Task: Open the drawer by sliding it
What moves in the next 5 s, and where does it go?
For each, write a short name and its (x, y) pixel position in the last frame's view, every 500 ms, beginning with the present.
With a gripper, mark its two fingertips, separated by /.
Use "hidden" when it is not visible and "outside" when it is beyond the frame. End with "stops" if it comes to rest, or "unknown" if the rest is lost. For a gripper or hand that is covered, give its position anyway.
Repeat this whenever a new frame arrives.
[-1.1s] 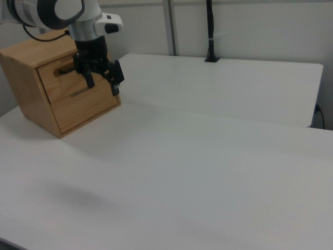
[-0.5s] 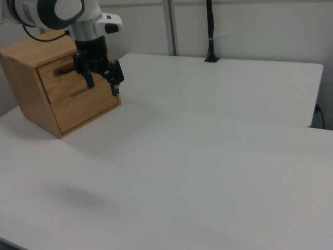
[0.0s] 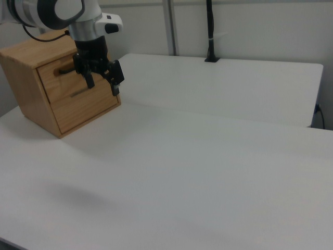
wooden drawer with black handle: (65, 68) (65, 68) (65, 68) (65, 68) (65, 68) (65, 68) (65, 68) (65, 69) (67, 69) (74, 72) (83, 75)
gripper: (116, 94)/(93, 88) (123, 96)/(99, 92) (113, 89)/(93, 83) (100, 80)/(84, 67) (92, 74)/(80, 62) (84, 63)/(73, 52) (89, 73)/(79, 63) (85, 75)/(77, 67) (83, 71)/(80, 69) (89, 72)/(87, 70) (103, 77)/(100, 75)

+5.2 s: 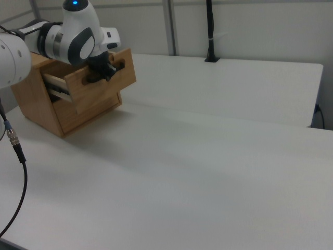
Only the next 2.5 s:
wooden drawer with black handle: (87, 76) (92, 78) (97, 80) stops
gripper: (109, 79)/(106, 78) (116, 81)/(113, 80) (125, 82)/(122, 81) (136, 83)/(117, 76) (134, 77)/(112, 69) (130, 76)/(107, 66)

